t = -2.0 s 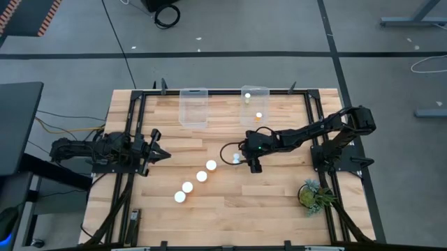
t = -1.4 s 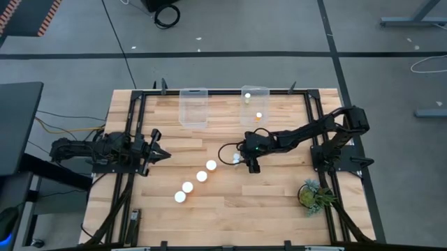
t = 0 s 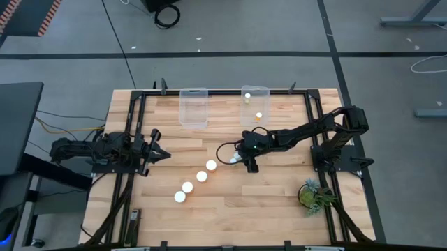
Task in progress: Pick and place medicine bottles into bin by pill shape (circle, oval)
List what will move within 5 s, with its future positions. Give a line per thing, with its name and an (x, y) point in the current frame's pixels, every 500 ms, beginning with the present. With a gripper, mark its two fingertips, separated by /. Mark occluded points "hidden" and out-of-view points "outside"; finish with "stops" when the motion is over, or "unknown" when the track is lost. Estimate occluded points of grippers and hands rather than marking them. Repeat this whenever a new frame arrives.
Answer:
small white-capped medicine bottle: (236, 158) (236, 158) (236, 158) (237, 158) (237, 156) (237, 149) (239, 137) (244, 118) (250, 107) stops
robot's right gripper: (237, 162)/(236, 151) (238, 162)/(236, 151) (237, 161)/(236, 152) (237, 160)/(237, 154) (237, 158)/(237, 153) (237, 151)/(237, 146) (239, 138)/(239, 133) (243, 119)/(244, 114) (246, 107)/(248, 102) (247, 105)/(250, 101) (248, 109)/(251, 105)

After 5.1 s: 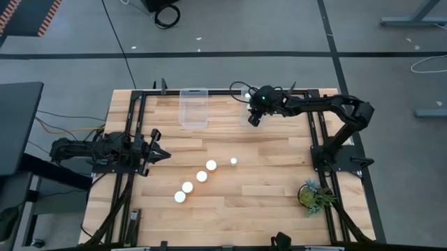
robot's right gripper: (248, 111)/(251, 107) (247, 113)/(249, 109) (247, 115)/(249, 111) (247, 116)/(249, 111) (247, 117)/(249, 110) (247, 117)/(250, 110) (246, 115)/(249, 108) (238, 120)/(241, 113) (231, 142)/(232, 133) (230, 163)/(229, 154) (234, 166)/(233, 157)

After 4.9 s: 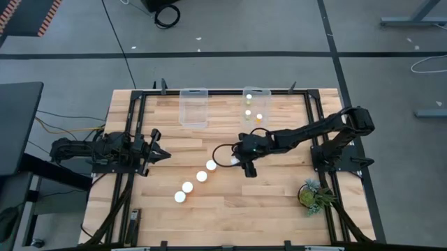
robot's right gripper: (234, 165)/(232, 156) (235, 167)/(233, 157) (233, 170)/(232, 158) (231, 166)/(231, 155) (232, 165)/(232, 158) (231, 163)/(230, 157) (230, 149)/(230, 143) (232, 136)/(233, 131) (236, 124)/(237, 118) (247, 102)/(250, 96) (253, 93)/(257, 87)

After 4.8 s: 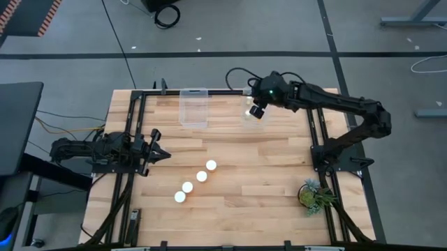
robot's right gripper: (252, 95)/(255, 90) (253, 93)/(256, 88) (253, 99)/(256, 94) (254, 104)/(257, 100) (253, 104)/(256, 100) (253, 104)/(256, 101) (253, 105)/(257, 101) (252, 105)/(256, 100) (252, 104)/(256, 99) (249, 105)/(253, 100) (241, 104)/(245, 99)

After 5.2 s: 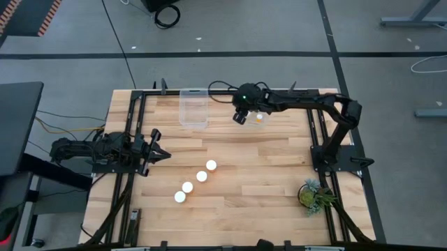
robot's left gripper: (171, 155)/(170, 156) (171, 155)/(170, 156) (171, 155)/(170, 156) (171, 155)/(170, 156) (171, 155)/(170, 156) (171, 155)/(170, 156) (171, 155)/(170, 156) (171, 150)/(171, 151) (180, 143)/(180, 143) (196, 144)/(196, 145) (204, 154)/(205, 158)
robot's right gripper: (236, 107)/(239, 101) (226, 115)/(229, 109) (222, 126)/(224, 119) (228, 122)/(230, 115) (243, 124)/(245, 116) (249, 126)/(251, 117) (252, 124)/(253, 115) (253, 124)/(254, 116) (252, 124)/(253, 115) (259, 116)/(261, 107) (262, 118)/(263, 109)

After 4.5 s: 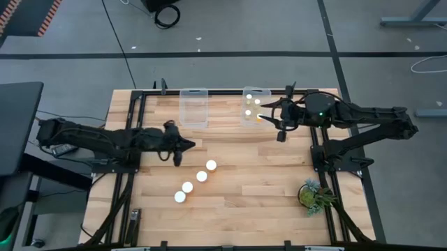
large white-capped amber bottle: (211, 167) (211, 167) (211, 167) hidden hidden hidden hidden hidden hidden hidden (196, 95)
robot's left gripper: (196, 144)/(196, 145) (204, 154)/(205, 158) (213, 154)/(215, 166) (218, 157)/(220, 169) (216, 157)/(217, 170) (214, 159)/(216, 171) (212, 160)/(213, 170) (211, 160)/(212, 170) (216, 146)/(216, 156) (215, 112)/(217, 122) (199, 89)/(205, 96)

